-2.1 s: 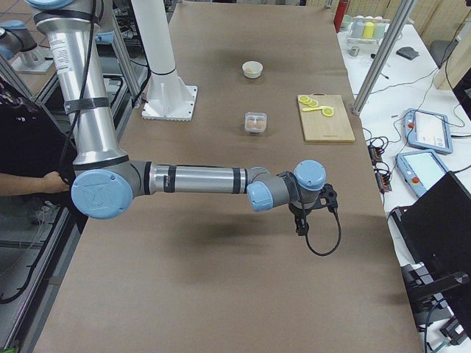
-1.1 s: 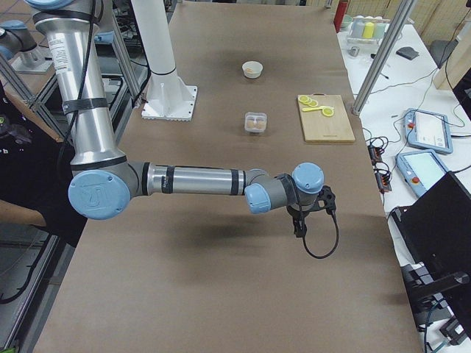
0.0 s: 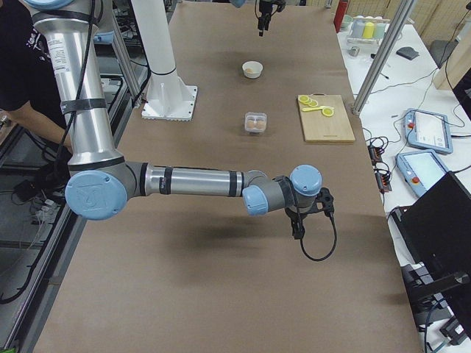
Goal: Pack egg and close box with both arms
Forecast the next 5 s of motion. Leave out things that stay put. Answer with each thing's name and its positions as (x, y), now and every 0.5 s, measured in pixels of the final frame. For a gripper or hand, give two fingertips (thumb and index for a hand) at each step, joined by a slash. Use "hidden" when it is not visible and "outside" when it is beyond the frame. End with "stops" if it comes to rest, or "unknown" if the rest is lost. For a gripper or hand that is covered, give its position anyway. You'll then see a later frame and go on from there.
robot's left gripper: (263, 26)/(259, 32) (256, 41)/(250, 48) (253, 50)/(248, 56) (253, 57)/(248, 63) (253, 60)/(249, 65) (251, 62)/(246, 67) (249, 64)/(245, 69) (247, 65)/(243, 70) stops

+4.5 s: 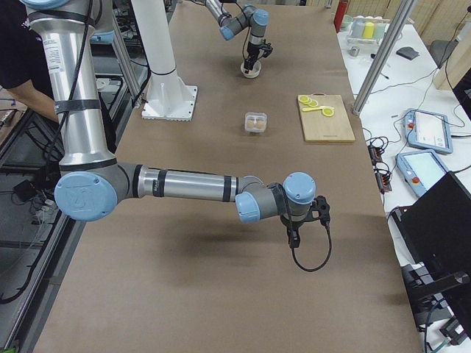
brown egg: (249, 71) (250, 70) (251, 70) (254, 67) (260, 68) (264, 76) (268, 84) (268, 92) (267, 100) (266, 106) (265, 108)
hand on the left: outside outside outside outside outside outside (37, 185)/(24, 193) (43, 179)/(35, 187) (50, 172)/(48, 180) (55, 166)/(57, 175) (55, 167)/(57, 176)
robot's left gripper: (248, 67)/(244, 71) (247, 68)/(244, 71) (248, 68)/(245, 71) (253, 62)/(250, 65) (261, 61)/(258, 63) (268, 68)/(266, 70) (271, 80)/(270, 81) (267, 92)/(266, 93) (267, 99)/(267, 100) (266, 104)/(265, 105) (266, 106)/(265, 107)

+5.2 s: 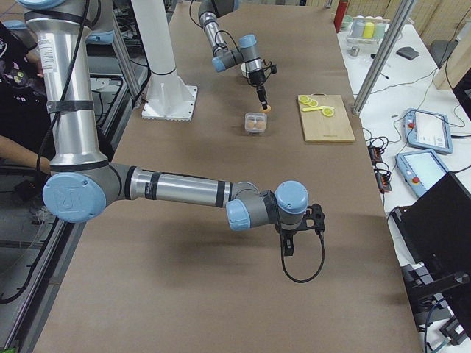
brown egg: (265, 109) (262, 114) (261, 117) (261, 118) (261, 118) (261, 118) (261, 118) hidden hidden hidden (261, 118)
hand on the left: (55, 168)/(57, 176) (55, 168)/(57, 176) (56, 164)/(58, 173) (60, 154)/(61, 162) (63, 143)/(64, 151) (68, 132)/(67, 140) (72, 121)/(70, 129) (72, 120)/(71, 127) stops
robot's left gripper: (265, 106)/(264, 108) (261, 109)/(260, 111) (260, 109)/(259, 111) (261, 106)/(259, 109) (268, 92)/(267, 94) (280, 65)/(280, 66) (288, 45)/(286, 46) (291, 28)/(288, 30) (291, 20)/(286, 23) stops
robot's right gripper: (284, 225)/(287, 250) (284, 225)/(287, 250) (284, 224)/(287, 249) (285, 223)/(288, 248) (288, 212)/(293, 236) (283, 185)/(290, 205) (275, 155)/(281, 166) (268, 127)/(275, 135) (262, 115)/(268, 122) (259, 114)/(266, 121) (259, 109)/(266, 116)

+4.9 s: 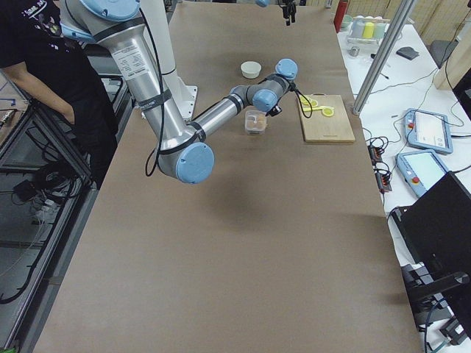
hand on the left: (74, 118)/(73, 125) (74, 118)/(72, 125) (74, 118)/(72, 125) (74, 118)/(73, 125) (74, 118)/(73, 125) (72, 119)/(70, 126) (70, 120)/(68, 127) (62, 135)/(60, 143) (52, 154)/(51, 162) (43, 173)/(42, 181) (40, 180)/(39, 188)
robot's left gripper: (290, 19)/(285, 22) (290, 19)/(285, 22) (290, 19)/(285, 23) (290, 19)/(285, 23) (290, 19)/(285, 23) (290, 19)/(285, 23) (289, 20)/(285, 23) (289, 18)/(284, 22) (285, 7)/(281, 12) outside outside
robot's right gripper: (259, 109)/(266, 116) (260, 105)/(268, 114) (268, 106)/(275, 115) (269, 119)/(274, 126) (261, 124)/(265, 129) (257, 120)/(261, 125) (256, 111)/(261, 117) (263, 113)/(272, 125) (284, 134)/(293, 152) (302, 146)/(311, 165) (311, 187)/(318, 207)

